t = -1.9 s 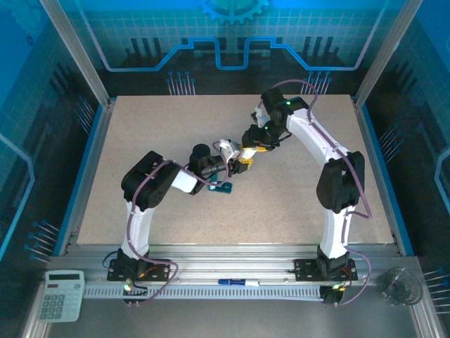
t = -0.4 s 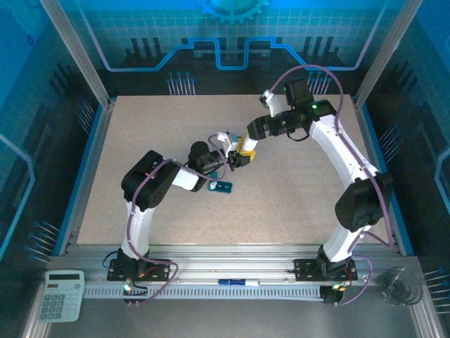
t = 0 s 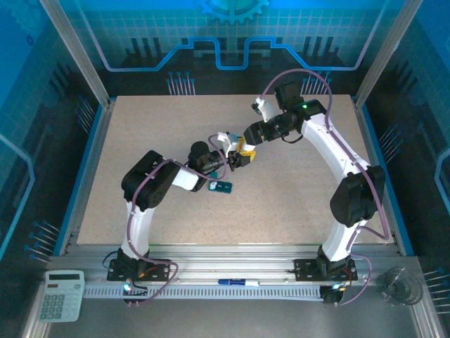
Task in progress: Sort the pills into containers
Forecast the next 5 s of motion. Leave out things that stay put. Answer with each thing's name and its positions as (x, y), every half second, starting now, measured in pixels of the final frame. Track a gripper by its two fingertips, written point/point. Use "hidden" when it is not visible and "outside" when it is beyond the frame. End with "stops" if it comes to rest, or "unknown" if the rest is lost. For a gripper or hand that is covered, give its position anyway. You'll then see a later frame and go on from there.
robot's right gripper: (245, 140)/(257, 136) (248, 140)/(255, 138) (247, 141)/(256, 142) (242, 134)/(260, 136) (246, 128)/(262, 122) (245, 138)/(259, 132) (246, 142)/(255, 138) (248, 144)/(256, 143) (245, 145)/(261, 145) (247, 135)/(264, 132) (245, 139)/(260, 134)

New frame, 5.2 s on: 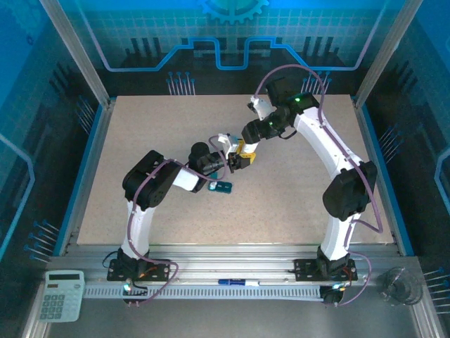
robot's right gripper: (245, 140)/(259, 135) (247, 141)/(257, 138) (249, 142)/(258, 143) (250, 132)/(268, 136) (249, 132)/(264, 127) (245, 141)/(258, 134) (248, 142)/(255, 139) (247, 142)/(257, 143) (248, 136)/(266, 137) (250, 136)/(265, 130) (248, 143)/(259, 137)

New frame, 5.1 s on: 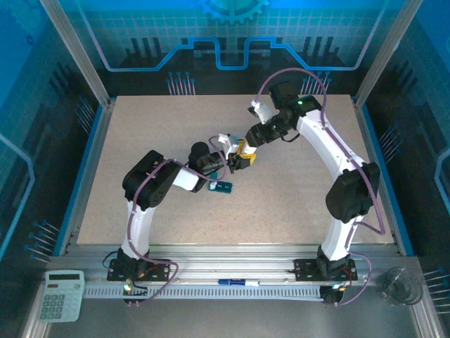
robot's right gripper: (248, 143)/(258, 138) (250, 143)/(259, 144) (252, 133)/(269, 136) (249, 136)/(263, 130) (248, 142)/(256, 138) (248, 143)/(259, 144) (253, 132)/(270, 134) (249, 135)/(265, 133) (250, 138)/(261, 136) (250, 140)/(257, 139) (250, 138)/(258, 141)

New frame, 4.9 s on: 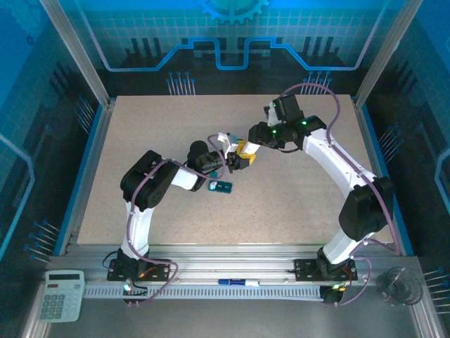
robot's right gripper: (250, 139)/(258, 141) (251, 128)/(266, 135) (258, 127)/(272, 127) (249, 137)/(262, 134) (250, 138)/(259, 135) (249, 141)/(257, 139) (249, 142)/(258, 143) (244, 143)/(260, 146) (248, 134)/(265, 130) (249, 140)/(262, 137) (250, 138)/(260, 136)

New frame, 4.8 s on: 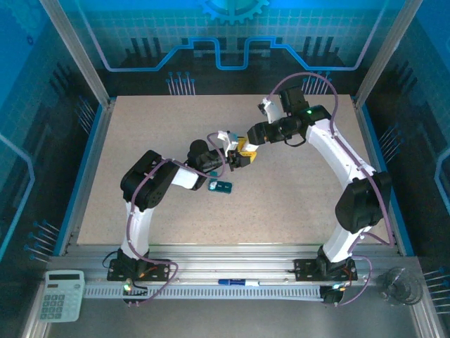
white pill bottle: (252, 144) (253, 147) (253, 147) (252, 145) (252, 144) (252, 144) (252, 144) (251, 144) (258, 143) (276, 146) (287, 153)
robot's left gripper: (251, 144)/(254, 153) (251, 145)/(254, 154) (252, 148)/(255, 156) (252, 145)/(255, 154) (252, 145)/(255, 153) (252, 145)/(255, 153) (252, 145)/(255, 153) (251, 144)/(254, 153) (248, 137)/(256, 157) (243, 133)/(254, 152) (227, 131)/(245, 145)
robot's right gripper: (249, 139)/(261, 137) (251, 138)/(258, 138) (253, 137)/(260, 140) (258, 129)/(275, 132) (251, 134)/(264, 133) (249, 137)/(261, 137) (251, 138)/(258, 138) (249, 137)/(257, 137) (259, 133)/(266, 134) (277, 136)/(285, 138) (286, 143)/(294, 144)

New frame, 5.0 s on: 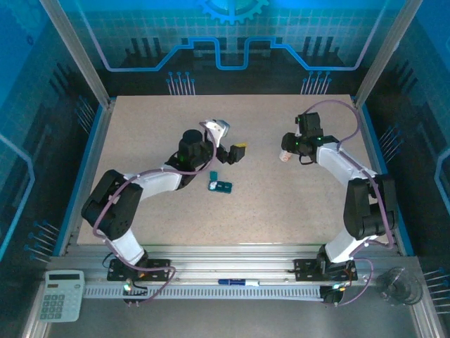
robot's left gripper: (227, 131)/(244, 144) (215, 134)/(235, 145) (200, 125)/(223, 131) (182, 126)/(207, 128) (166, 130)/(189, 125) stops
robot's right gripper: (286, 143)/(294, 144) (288, 149)/(297, 150) (283, 147)/(300, 149) (246, 153)/(263, 148) (225, 184)/(239, 173) (223, 194)/(235, 182) (220, 193)/(230, 182) (221, 192)/(227, 185) (227, 193)/(232, 188) (229, 196)/(241, 185) (228, 193)/(237, 185)

